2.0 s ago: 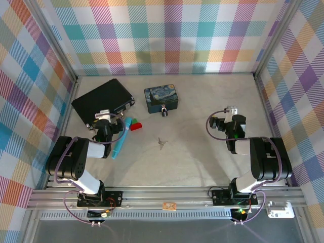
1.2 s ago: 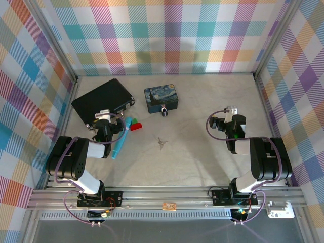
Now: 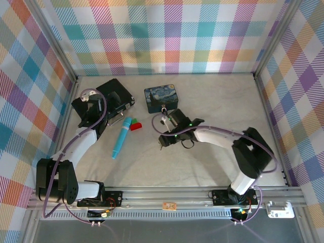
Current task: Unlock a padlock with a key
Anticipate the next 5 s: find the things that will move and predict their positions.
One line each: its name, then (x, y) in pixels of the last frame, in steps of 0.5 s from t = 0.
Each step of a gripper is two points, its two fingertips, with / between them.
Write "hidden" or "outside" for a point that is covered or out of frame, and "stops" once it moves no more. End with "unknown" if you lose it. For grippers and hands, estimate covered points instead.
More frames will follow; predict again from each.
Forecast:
bunch of small silver keys: (161, 143) (161, 143) (163, 144) (169, 138) (174, 133) (174, 132) (175, 128) (176, 126) (176, 126) (180, 121) (179, 117)
robot's left gripper: (98, 105)/(114, 96) (104, 109)/(119, 99) (111, 112)/(124, 103) (138, 124)/(147, 116) (161, 121)/(166, 114) (171, 117)/(175, 112) (172, 119)/(175, 116) (175, 118)/(177, 116) (176, 117)/(176, 116) (178, 110)/(178, 110) (179, 107)/(179, 107)
robot's right gripper: (163, 139)/(171, 134) (160, 142)/(164, 139) (162, 140)/(162, 140) (171, 139)/(171, 139) (175, 129)/(175, 129) (177, 131)/(177, 131) (179, 126)/(179, 126) (178, 124)/(178, 124) (178, 124)/(178, 124) (183, 117)/(188, 116) (181, 115)/(183, 115)

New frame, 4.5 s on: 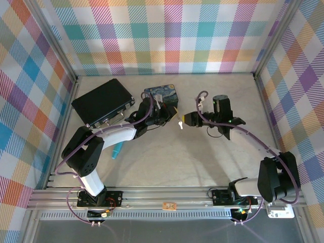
bunch of small silver keys: (180, 121) (179, 117) (179, 113) (180, 114) (180, 115) (177, 116) (176, 117) (175, 118) (178, 113) (180, 110) (179, 109)
robot's left gripper: (178, 110)/(178, 110) (179, 107)/(179, 107) (180, 105)/(180, 105) (177, 109)/(180, 106) (172, 112)/(175, 107) (175, 112)/(178, 108) (176, 114)/(177, 111) (176, 113)/(176, 113) (177, 108)/(177, 108) (178, 98)/(178, 98) (179, 98)/(179, 98)
robot's right gripper: (183, 117)/(188, 115) (181, 115)/(183, 115) (181, 114)/(183, 114) (183, 114)/(183, 114) (184, 117)/(184, 117) (183, 119)/(183, 119) (181, 119)/(182, 119) (181, 119)/(181, 119) (185, 110)/(192, 108) (187, 107)/(192, 108) (185, 103)/(187, 104)

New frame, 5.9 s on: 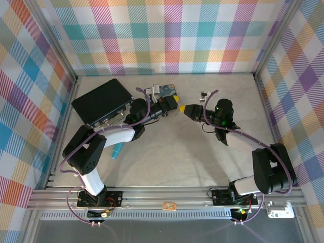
bunch of small silver keys: (178, 108) (179, 109) (179, 110) (179, 110) (180, 111) (180, 112) (179, 112) (180, 113) (184, 118) (188, 122) (191, 126)
robot's left gripper: (178, 96)/(178, 96) (179, 97)/(179, 97) (179, 97)/(179, 97) (178, 97)/(178, 97) (178, 98)/(178, 98) (179, 101)/(179, 101) (178, 101)/(178, 101) (178, 101)/(178, 101) (176, 102)/(178, 100) (167, 112)/(172, 111) (159, 117)/(166, 116)
robot's right gripper: (181, 106)/(182, 107) (181, 106)/(182, 106) (181, 105)/(181, 105) (180, 105)/(180, 105) (180, 104)/(180, 105) (179, 104)/(180, 105) (180, 107)/(181, 108) (179, 109)/(179, 109) (179, 111)/(180, 111) (187, 119)/(187, 119) (194, 125)/(194, 125)

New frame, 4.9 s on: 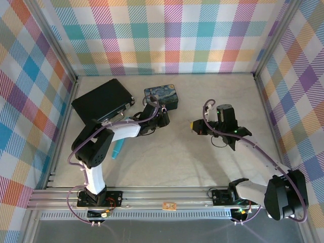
bunch of small silver keys: (191, 126) (191, 127) (191, 128) (191, 128) (191, 129) (190, 136) (186, 138) (184, 136) (183, 134) stops
blue Starry Night tin box: (161, 99) (162, 98) (162, 97) (161, 96) (160, 95) (163, 99) (170, 104) (174, 107) stops
small black padlock: (165, 112) (165, 111) (166, 110) (167, 110) (167, 109) (170, 113) (176, 119) (180, 122) stops
robot's left gripper: (160, 120)/(167, 118) (158, 113)/(164, 111) (162, 111)/(168, 110) (166, 107)/(169, 107) (166, 106)/(168, 106) (171, 111)/(172, 110) (180, 118)/(180, 117) (181, 120)/(181, 119) stops
robot's right gripper: (193, 124)/(193, 124) (193, 126)/(193, 126) (193, 126)/(193, 126) (193, 126)/(193, 126) (193, 126)/(193, 126) (191, 135)/(192, 135) (189, 137)/(189, 137) (184, 132)/(184, 132) (184, 129)/(184, 129) stops

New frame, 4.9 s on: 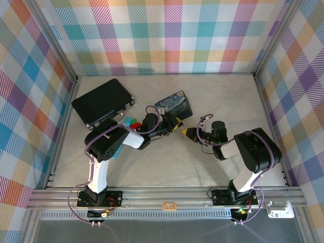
bunch of small silver keys: (183, 133) (183, 133) (183, 133) (183, 132) (183, 131) (183, 130) (183, 130) (183, 130) (183, 128) (182, 126) (182, 125)
robot's right gripper: (185, 129)/(185, 129) (185, 130)/(185, 130) (185, 130)/(185, 130) (185, 129)/(185, 129) (184, 128)/(184, 128) (185, 128)/(185, 128) (185, 128)/(185, 128) (184, 127)/(184, 127) (184, 126)/(184, 126) (184, 122)/(184, 122) (184, 120)/(184, 120)

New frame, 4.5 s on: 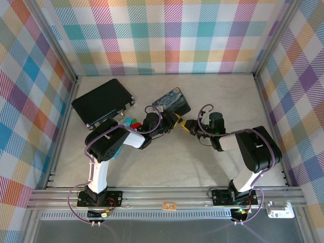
bunch of small silver keys: (182, 126) (182, 125) (182, 124) (184, 123) (190, 122) (189, 122) stops
blue Starry Night tin box: (172, 105) (171, 104) (171, 104) (173, 104) (178, 106) (178, 106) (178, 106) (178, 105) (177, 105) (177, 105) (181, 107)
small black padlock: (179, 119) (179, 119) (179, 119) (181, 118) (185, 117) stops
robot's right gripper: (184, 122)/(184, 122) (184, 120)/(184, 120) (184, 120)/(184, 120) (185, 119)/(186, 122) (194, 117)/(196, 121) (193, 121)/(195, 124) (192, 119)/(193, 122) (189, 118)/(190, 119) stops

